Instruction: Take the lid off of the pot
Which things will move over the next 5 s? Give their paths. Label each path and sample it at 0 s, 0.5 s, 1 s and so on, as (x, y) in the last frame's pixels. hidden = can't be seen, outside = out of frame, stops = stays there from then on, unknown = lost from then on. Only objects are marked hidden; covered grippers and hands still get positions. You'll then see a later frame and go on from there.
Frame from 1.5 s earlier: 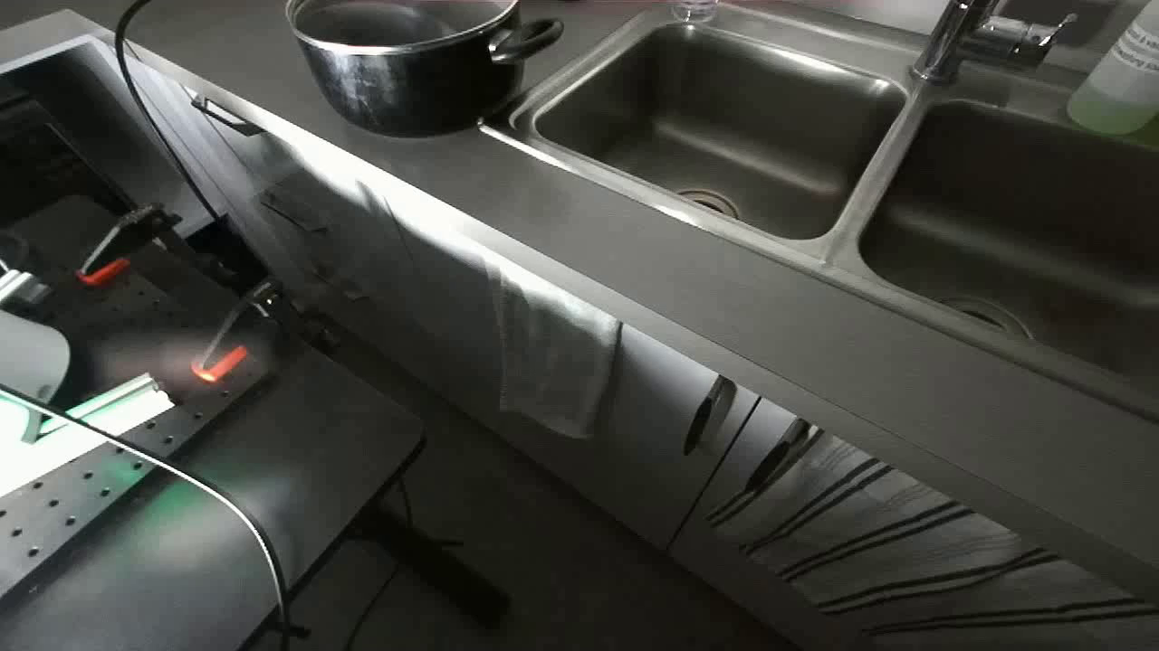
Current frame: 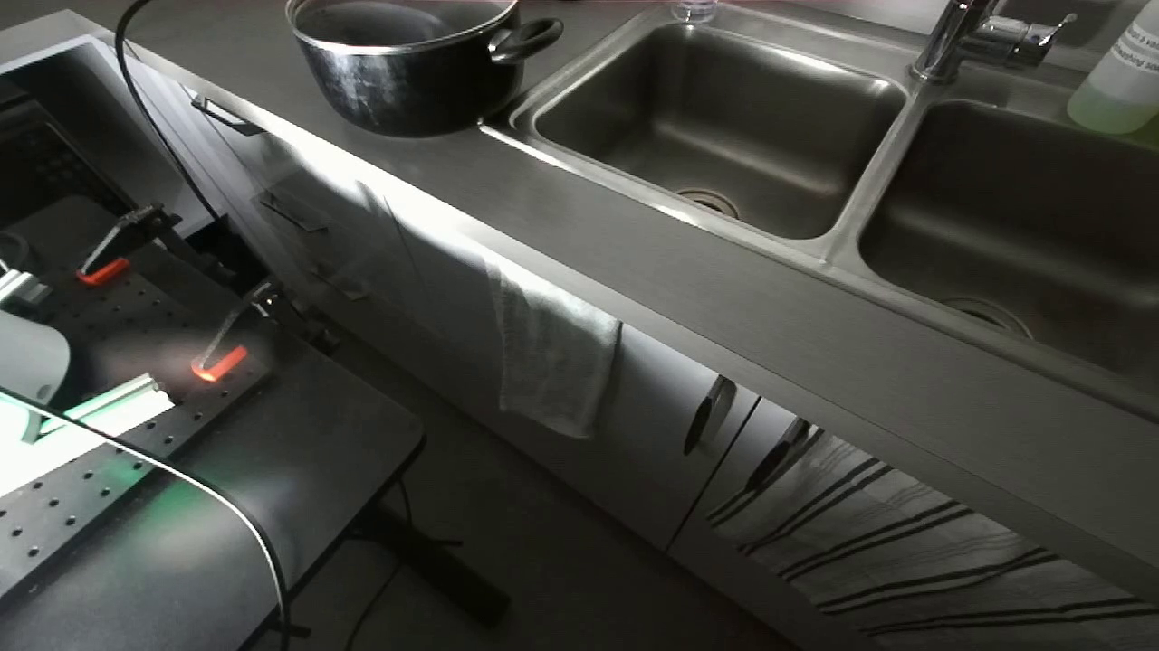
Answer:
glass pot lid: (400, 5) (400, 5) (400, 5) (400, 5) (400, 5) (401, 5) (401, 5) (402, 5) (402, 5) (374, 1) hidden

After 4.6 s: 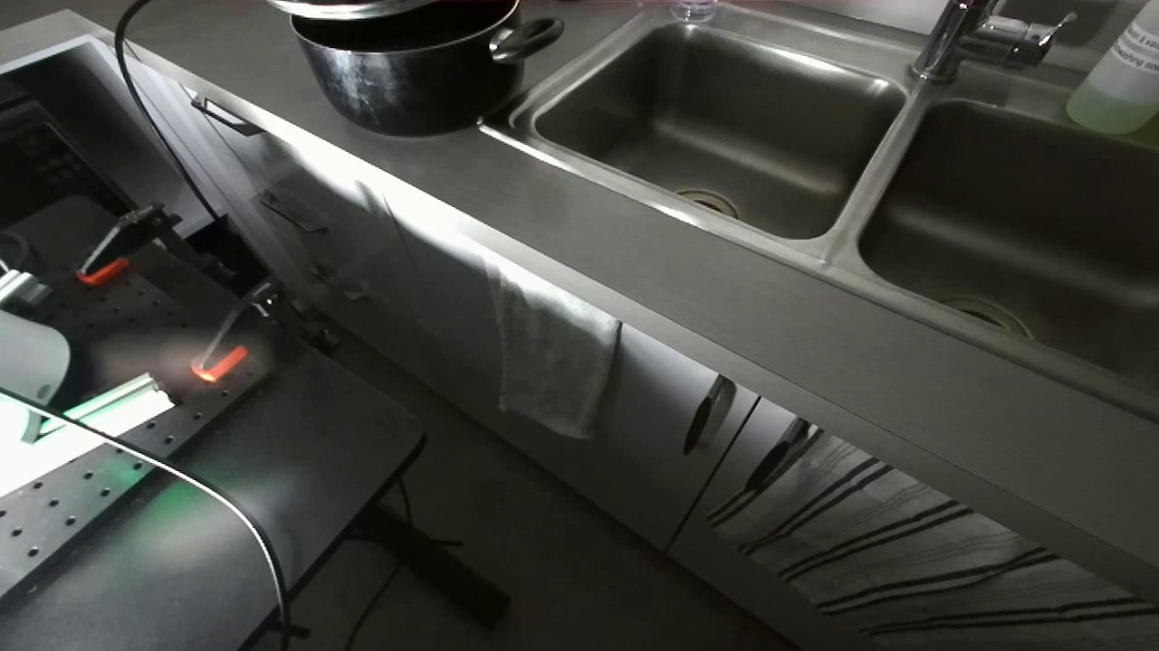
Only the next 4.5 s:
glass pot lid: (368, 0) hidden hidden hidden hidden (159, 0) (201, 2) (239, 14) (254, 28) (262, 41)

